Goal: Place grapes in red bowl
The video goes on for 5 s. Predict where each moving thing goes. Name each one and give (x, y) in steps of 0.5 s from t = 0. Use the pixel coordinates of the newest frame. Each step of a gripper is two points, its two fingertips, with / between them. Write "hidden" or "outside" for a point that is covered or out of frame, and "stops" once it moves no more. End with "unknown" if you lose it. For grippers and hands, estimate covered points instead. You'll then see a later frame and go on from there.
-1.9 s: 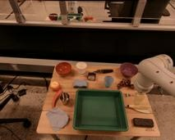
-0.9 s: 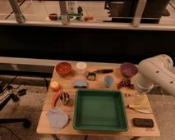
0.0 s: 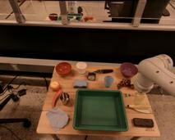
robot's right gripper: (137, 103)/(132, 83) (137, 103)/(132, 83) (137, 103)/(132, 83) (136, 100)/(132, 81) (135, 94)/(132, 76) (137, 90)/(135, 74) (135, 90)/(134, 74) (133, 90)/(132, 75) (133, 91)/(133, 76) (132, 88)/(131, 80) (131, 84)/(131, 83)

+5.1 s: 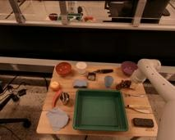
bunch of red grapes: (124, 85) (127, 83) (129, 79) (130, 75) (121, 71) (111, 67) (105, 65) (100, 63) (86, 60) (78, 56) (76, 56)
robot's right gripper: (131, 84)/(131, 83) (133, 81)/(133, 81) (137, 77)/(137, 76) (136, 72)/(136, 71) (127, 68)/(127, 67) (117, 63)/(117, 62) (118, 63)/(118, 62) (110, 61)/(110, 59) (90, 56)/(90, 54) (80, 52)/(80, 50) (80, 52)/(80, 50)

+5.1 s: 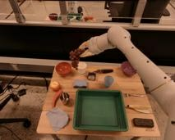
bunch of red grapes: (76, 56) (71, 56) (66, 55) (61, 55) (59, 56) (57, 57) (57, 58) (57, 59) (58, 60) (59, 60) (60, 60)
robot's right gripper: (80, 52)/(80, 50) (72, 50)/(71, 49) (69, 50)/(68, 49) (64, 50)/(64, 49) (61, 51)/(61, 50) (59, 52)/(59, 51) (58, 53)/(58, 52) (59, 54)/(59, 53) (60, 55)/(60, 54) (61, 56)/(61, 55) (62, 56)/(62, 55)

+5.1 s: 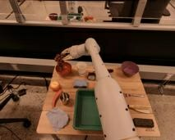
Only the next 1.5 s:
bunch of red grapes: (60, 60) (60, 60) (61, 62) (62, 67)
robot's right gripper: (62, 56)/(62, 55) (62, 60)/(61, 51) (64, 63)/(61, 47) (64, 63)/(61, 47)

